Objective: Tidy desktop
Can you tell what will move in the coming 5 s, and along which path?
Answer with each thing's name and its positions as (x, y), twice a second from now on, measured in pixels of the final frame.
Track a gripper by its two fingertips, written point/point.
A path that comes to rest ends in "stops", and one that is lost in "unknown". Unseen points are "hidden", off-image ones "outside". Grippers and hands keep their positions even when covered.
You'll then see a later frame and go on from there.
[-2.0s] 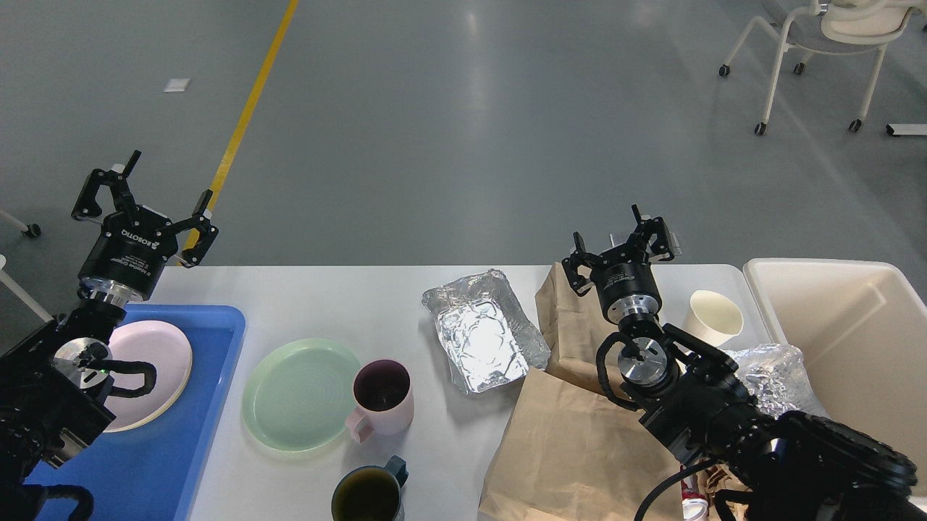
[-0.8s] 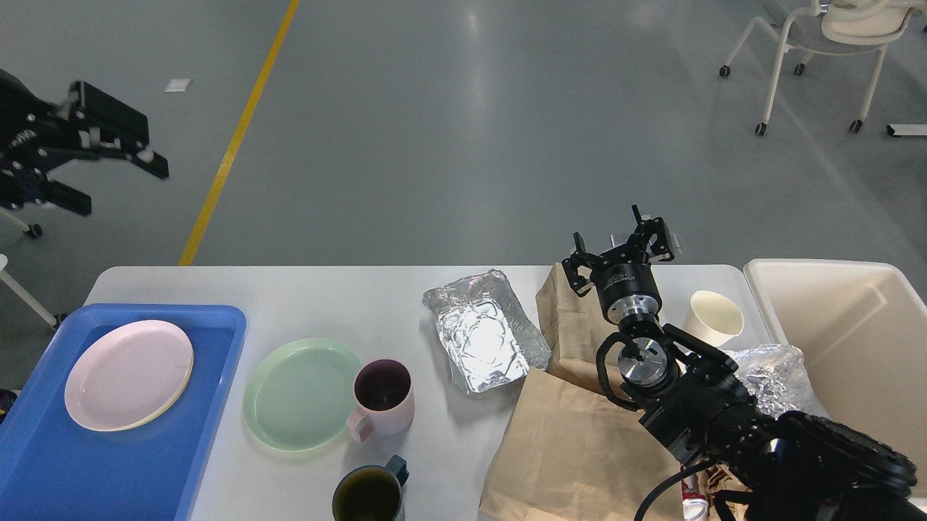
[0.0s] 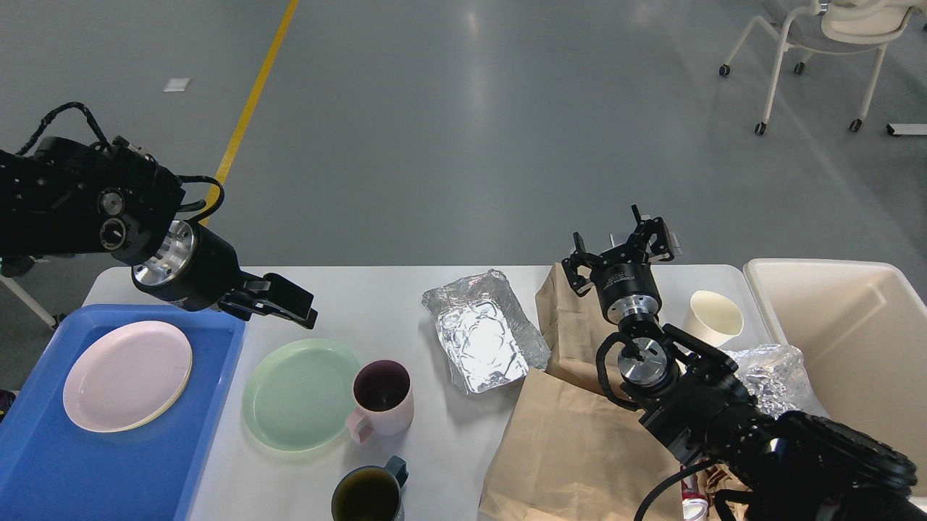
pink mug: (381, 399) (381, 399) (381, 399) (380, 398) (353, 386) (175, 343) (51, 386) (21, 469) (20, 491) stops
robot's left gripper: (304, 317)/(245, 310) (335, 356)/(283, 346) (358, 379)/(314, 370) (373, 387)/(358, 384) (352, 375)/(352, 375) (231, 277)/(231, 277) (5, 358)/(5, 358) outside outside (31, 463)/outside (101, 262)/(40, 262)

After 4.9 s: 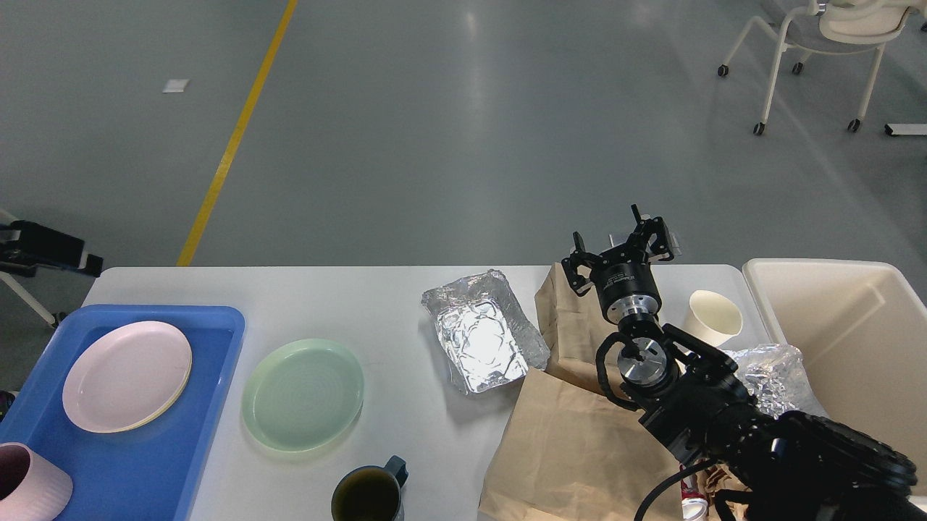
dark teal mug: (369, 496) (369, 496) (369, 496) (369, 496) (368, 492) (368, 405) (275, 344) (155, 421) (99, 473) (104, 486) (108, 489)
robot's left gripper: (61, 291)/outside (330, 322)/(280, 305) (376, 449)/(334, 425) (373, 488)/(342, 464) (350, 479)/(350, 479) (368, 422)/(368, 422) (272, 298)/(272, 298) (140, 388)/(140, 388) (65, 470)/(65, 470) (86, 476)/(72, 473) (97, 462)/(38, 453)

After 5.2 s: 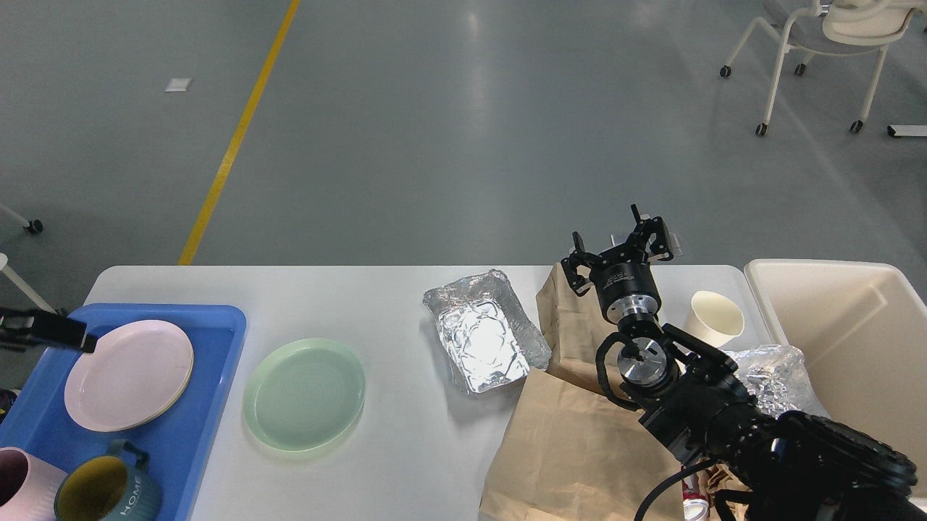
light green plate: (304, 395) (304, 395) (304, 395) (304, 395) (304, 395) (305, 402) (309, 425) (297, 376) (187, 299) (82, 348) (108, 362)
robot's left gripper: (89, 389)/(28, 385) (220, 316)/(165, 315) (252, 396)/(200, 391) (264, 408)/(215, 407) (269, 407)/(232, 406) (262, 413)/(243, 412) (252, 416)/(252, 416) (248, 377)/(248, 377) (109, 285)/(109, 285) outside (54, 359)/(37, 361)

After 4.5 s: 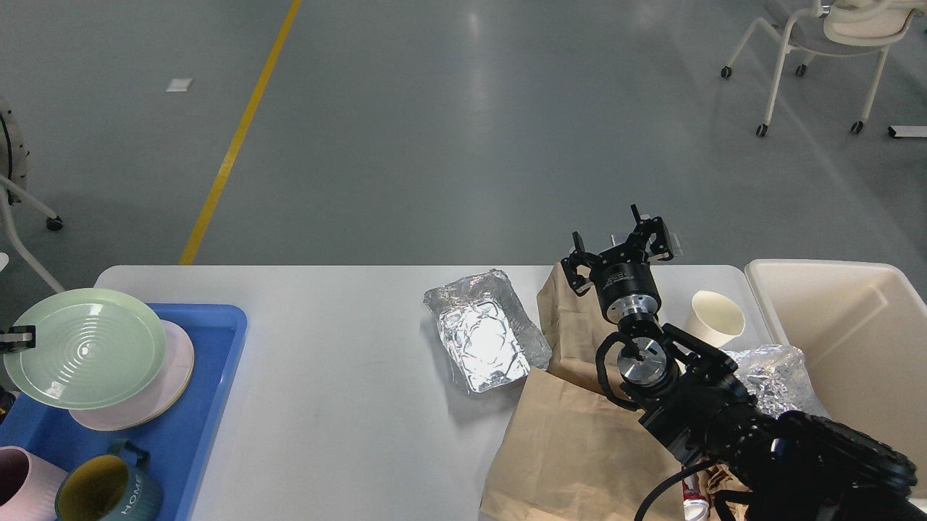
light green plate: (85, 349) (110, 364) (129, 375) stops
robot's left gripper: (1, 341)/(1, 341) (58, 360)/(33, 363) (64, 321)/outside (34, 31)/(15, 89) outside/(114, 66) (144, 63)/(193, 123) (172, 149)/(217, 200) (188, 188)/(232, 234) (197, 213)/(240, 258) stops

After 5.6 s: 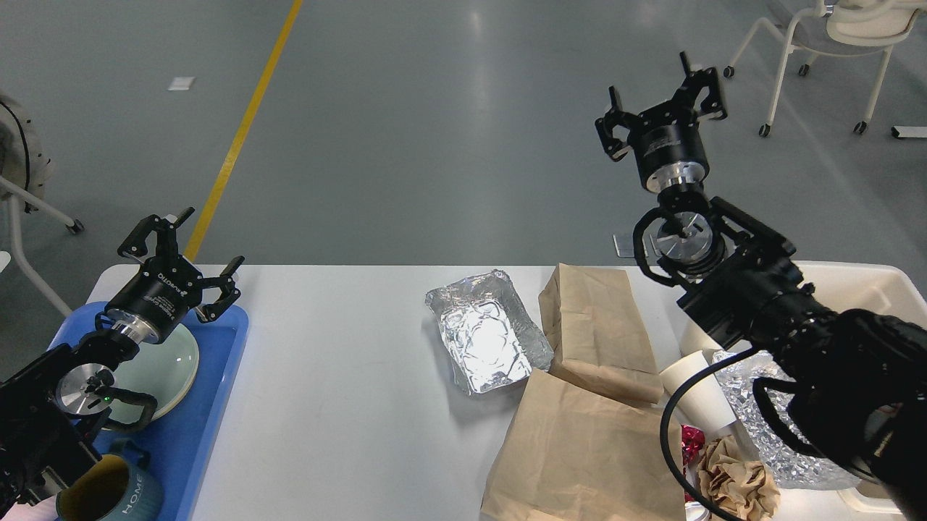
robot's right gripper: (660, 80)/(599, 111) outside/(677, 25) (656, 37)/(622, 98) (614, 89)/(658, 126) (629, 154)/(693, 161) (631, 282)/(714, 281) (607, 245)/(680, 249) (555, 257)/(613, 261) (546, 280)/(600, 285) (540, 295)/(593, 295) (552, 316)/(598, 316)

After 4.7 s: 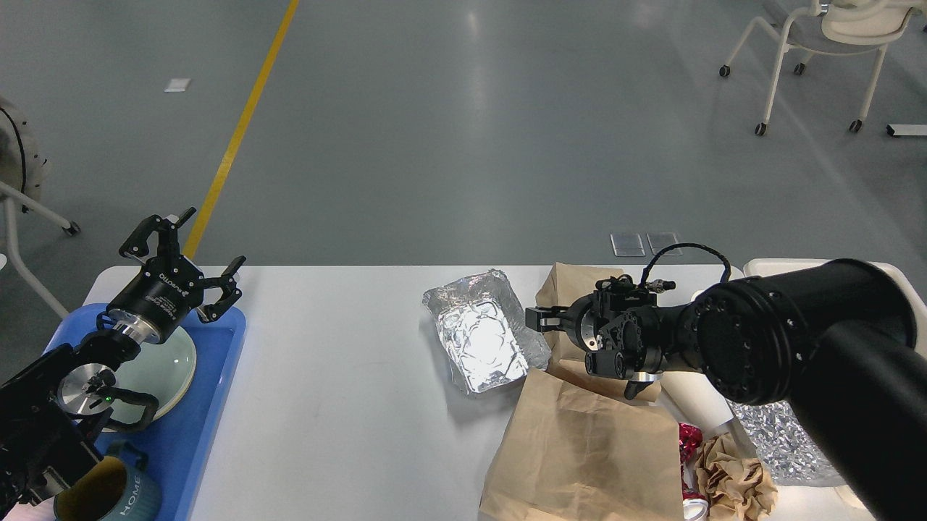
small brown paper bag: (595, 333) (590, 337) (646, 298) (733, 236) hidden (926, 355) hidden hidden hidden hidden hidden
white paper cup: (695, 389) (695, 389) (701, 379) (659, 375) stops
robot's right gripper: (538, 302)/(590, 302) (569, 325)/(589, 325) (614, 312)/(614, 312) (703, 205)/(703, 205) (924, 172)/(924, 172) outside (895, 365)/outside (804, 315)/(875, 328) (595, 287)/(674, 282) (559, 427)/(625, 428) (616, 435)/(680, 431)

